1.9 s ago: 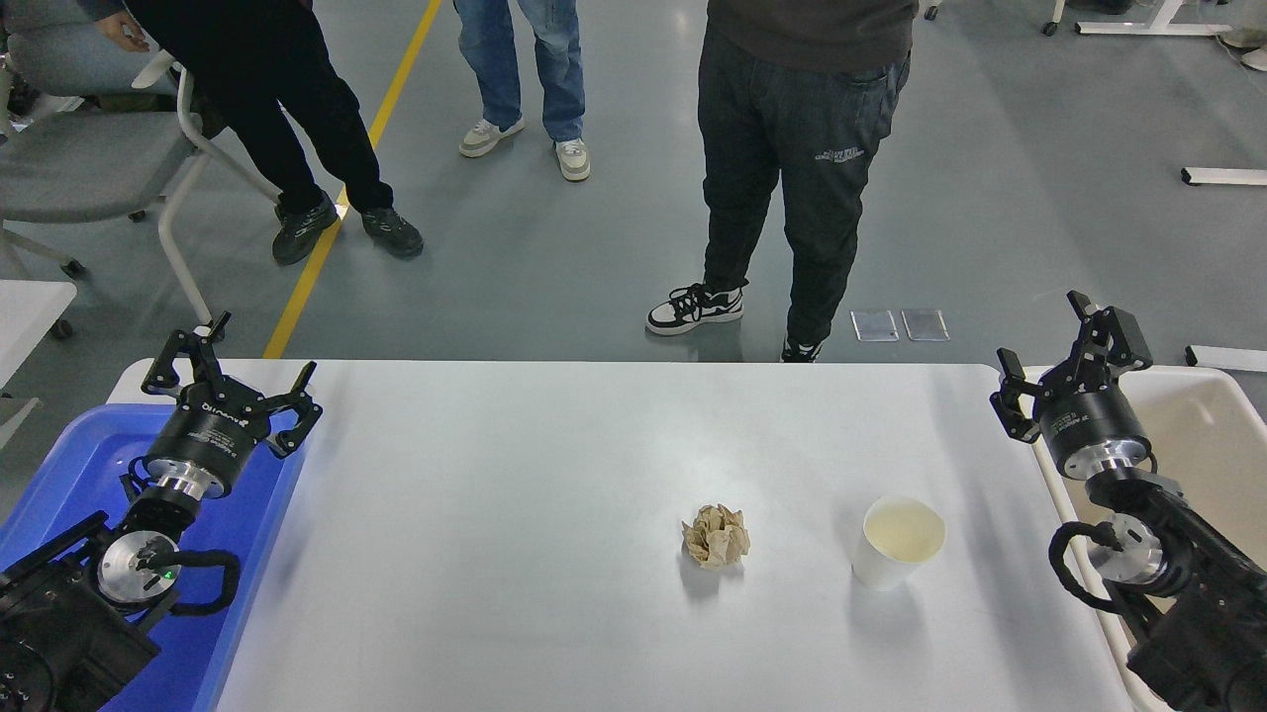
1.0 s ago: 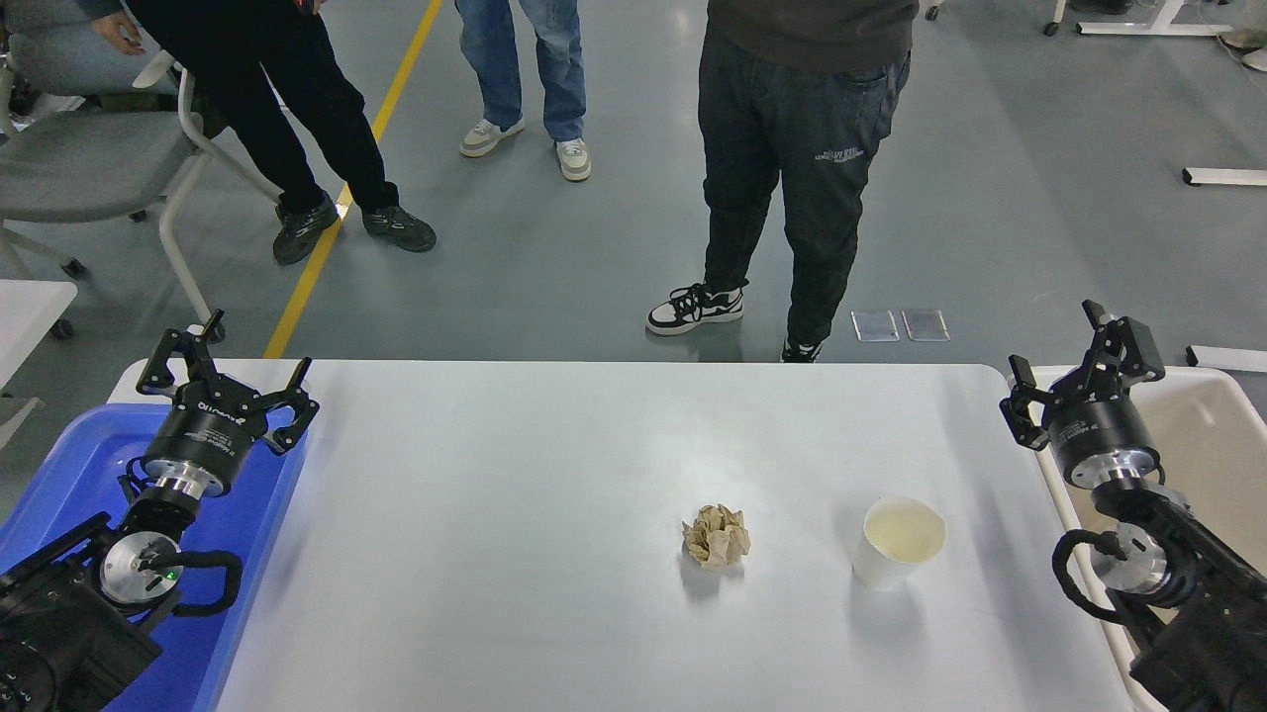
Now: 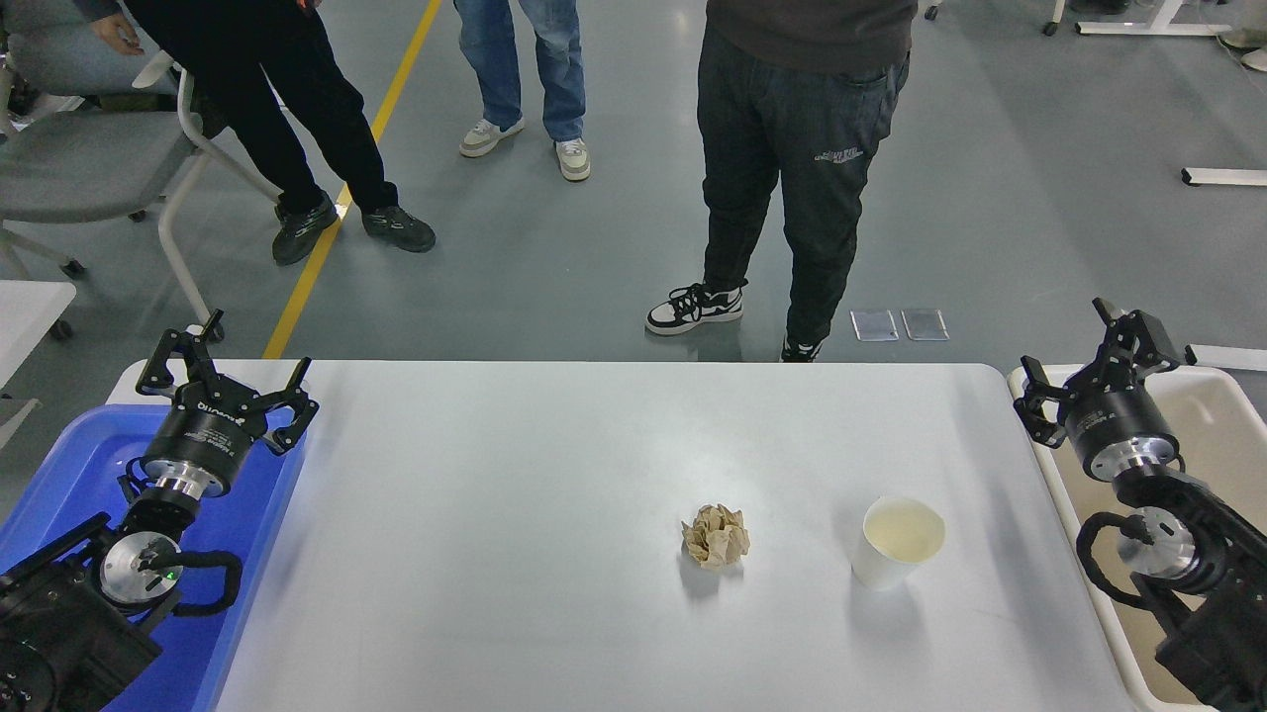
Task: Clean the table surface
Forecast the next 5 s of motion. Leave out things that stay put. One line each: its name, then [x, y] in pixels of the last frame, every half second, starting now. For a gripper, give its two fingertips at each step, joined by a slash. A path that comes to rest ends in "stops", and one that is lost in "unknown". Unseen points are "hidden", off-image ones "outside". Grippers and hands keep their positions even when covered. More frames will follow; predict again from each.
white paper cup: [897, 542] [897, 542] [897, 542] [897, 542] [897, 542] [897, 542] [897, 542] [895, 540] [888, 527] [886, 502] [923, 419]
robot's right gripper: [1101, 294]/[1034, 348] [1055, 273]/[1018, 340] [996, 265]/[1008, 323] [908, 337]/[962, 349] [834, 446]/[896, 418] [846, 498]/[901, 451] [891, 528]/[942, 480] [895, 522]/[909, 508] [897, 515]/[897, 515] [900, 483]/[900, 483] [938, 392]/[938, 392]

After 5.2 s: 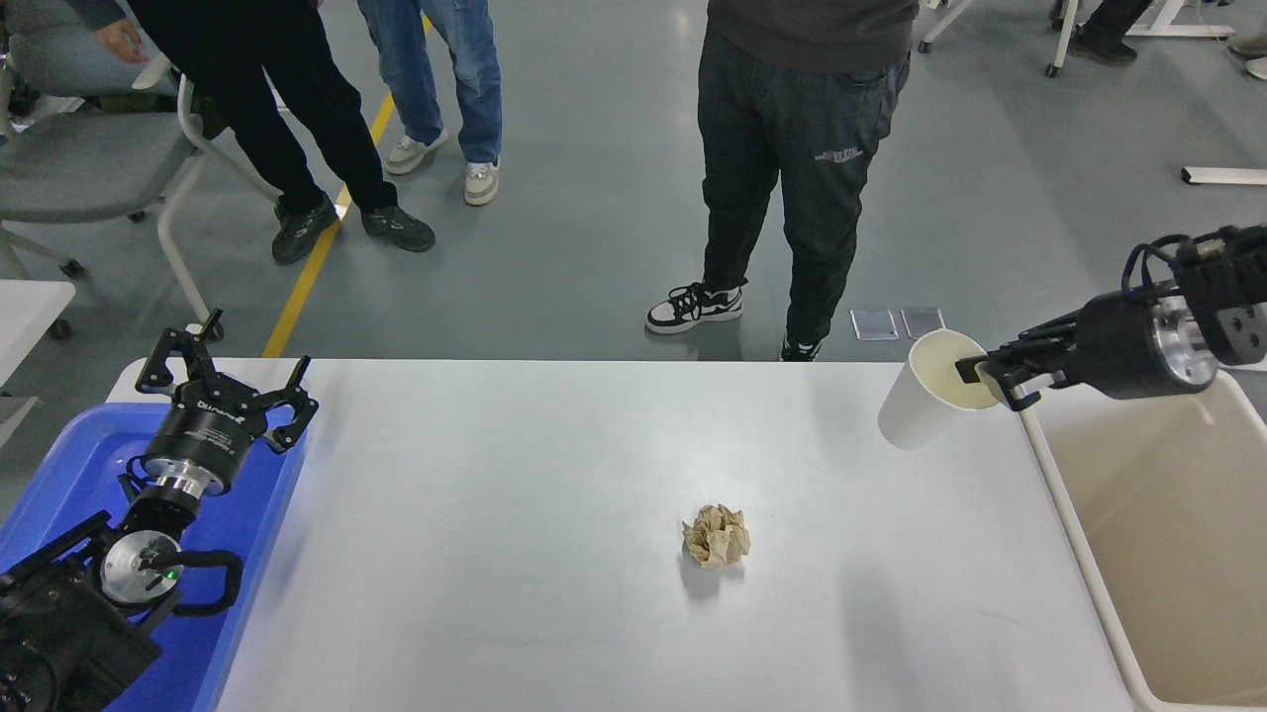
white paper cup: [936, 388] [1001, 372] [1157, 385] [1230, 430] [1250, 481] [1228, 506] [1214, 504] hidden hidden hidden hidden
robot's right gripper: [957, 373]/[957, 373] [1030, 359]/[1030, 359] [1194, 378]/[1194, 378] outside outside [1265, 505]/[1265, 505] [1239, 497]/[1258, 498] [1227, 498]/outside [1246, 483]/outside outside outside/[1265, 411]

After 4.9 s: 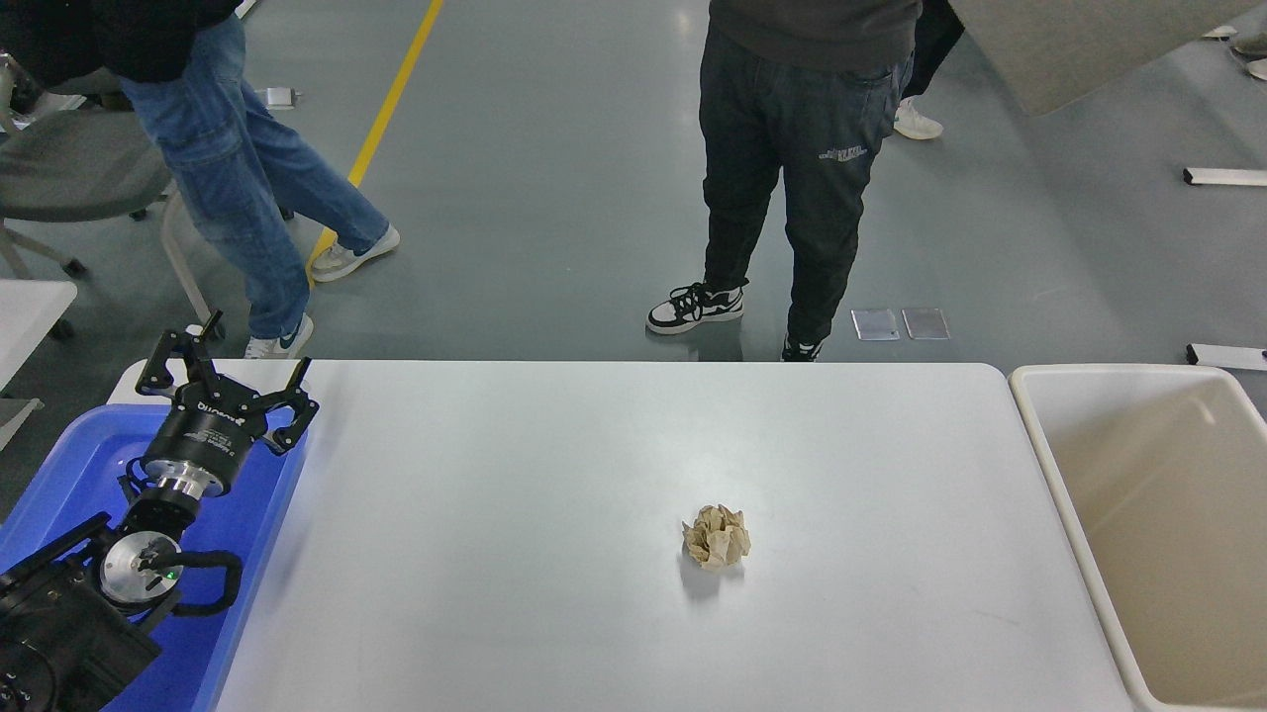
robot's right gripper: outside [1194, 281]/[1132, 348] [1100, 269]/[1026, 322] [1089, 298]/[1016, 346] [1064, 318]/[995, 367] [988, 280]/[944, 348] [849, 322]/[868, 384] [722, 417]/[782, 421] [665, 490]/[723, 450] [668, 524]/[715, 466] [669, 546]/[713, 485]

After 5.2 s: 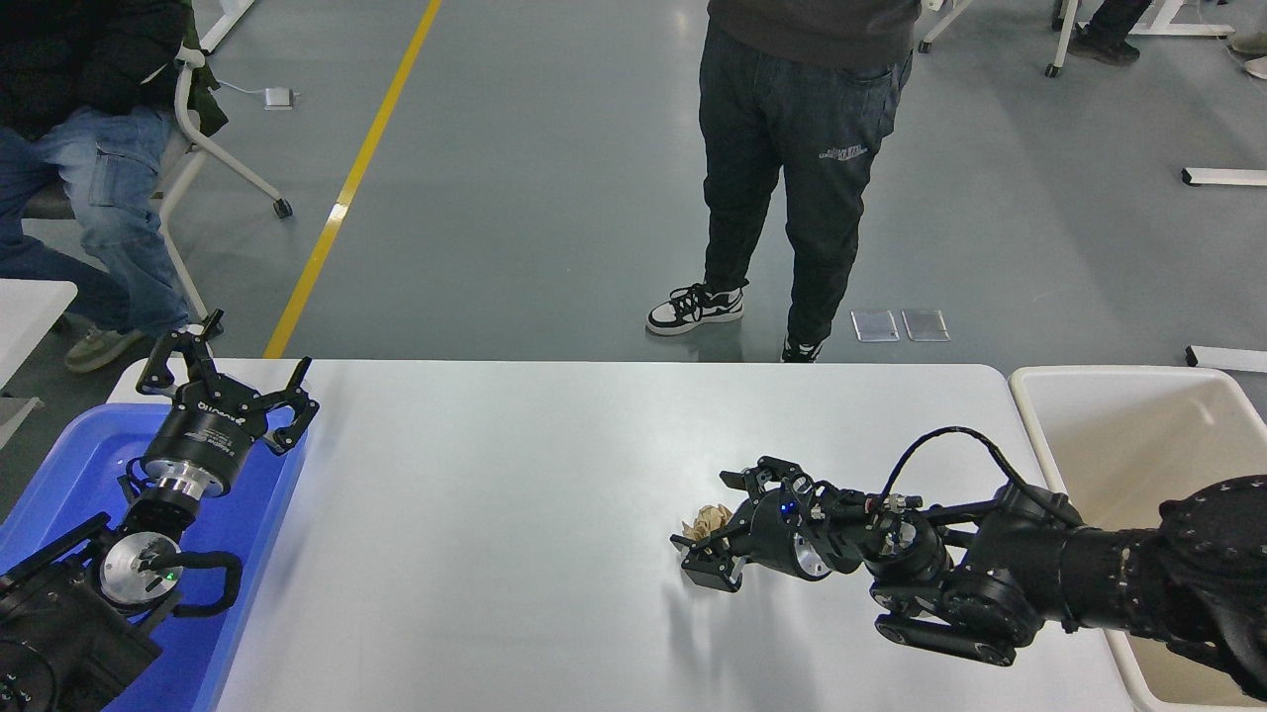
crumpled brown paper ball: [715, 536] [715, 536] [715, 536] [714, 531] [708, 513] [707, 459] [723, 369] [772, 315] [862, 280] [1066, 283] [1227, 352]
robot's right gripper: [669, 551]/[713, 491] [677, 564]/[722, 506] [682, 568]/[725, 514] [696, 535]/[696, 535] [685, 524]/[685, 524] [687, 460]/[687, 460] [708, 364]/[708, 364] [731, 310]/[731, 310] [849, 265]/[849, 265] [1066, 269]/[1066, 269] [1227, 349]/[1227, 349]

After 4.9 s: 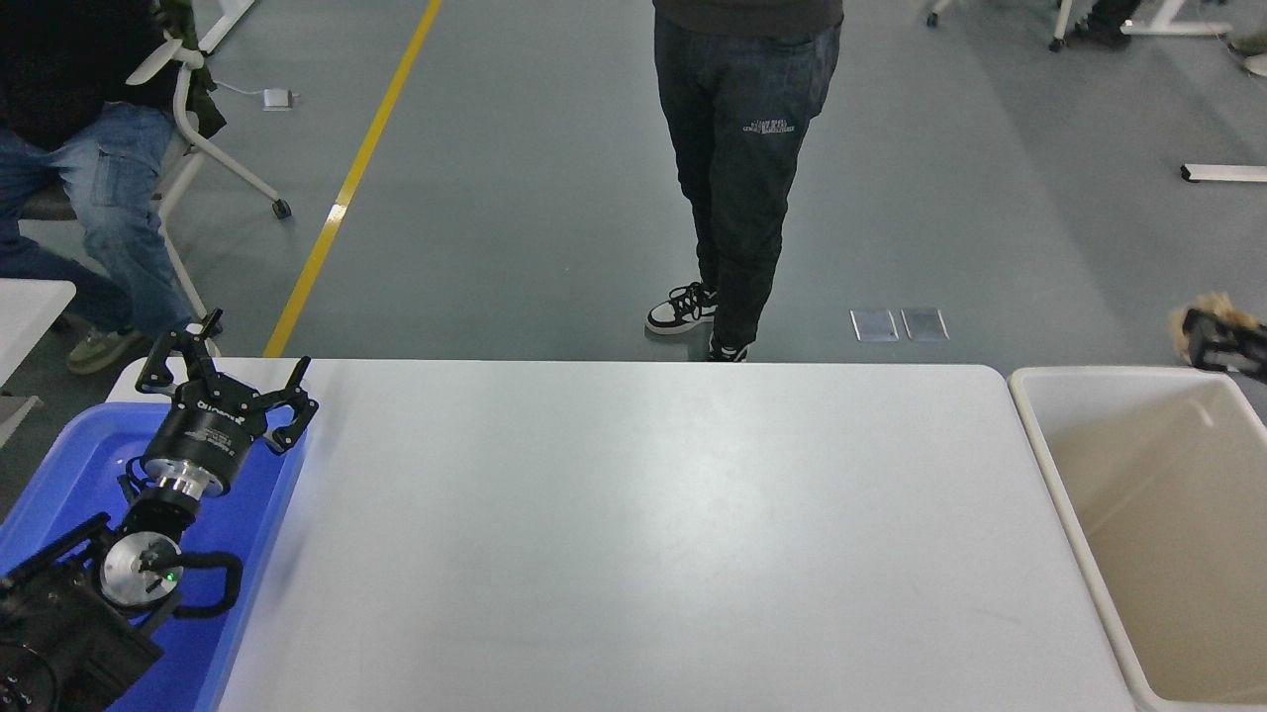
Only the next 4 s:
crumpled brown paper ball: [1212, 328] [1258, 432] [1250, 499] [1233, 523] [1232, 514] hidden hidden hidden hidden
robot's right gripper: [1207, 328]/[1207, 328] outside [1228, 504]/[1228, 504] [1218, 513]/[1218, 513] [1181, 478]/[1258, 531] [1193, 451]/[1253, 513] [1175, 368]/[1170, 440] [1062, 281]/[1012, 343] [1063, 260]/[999, 313]

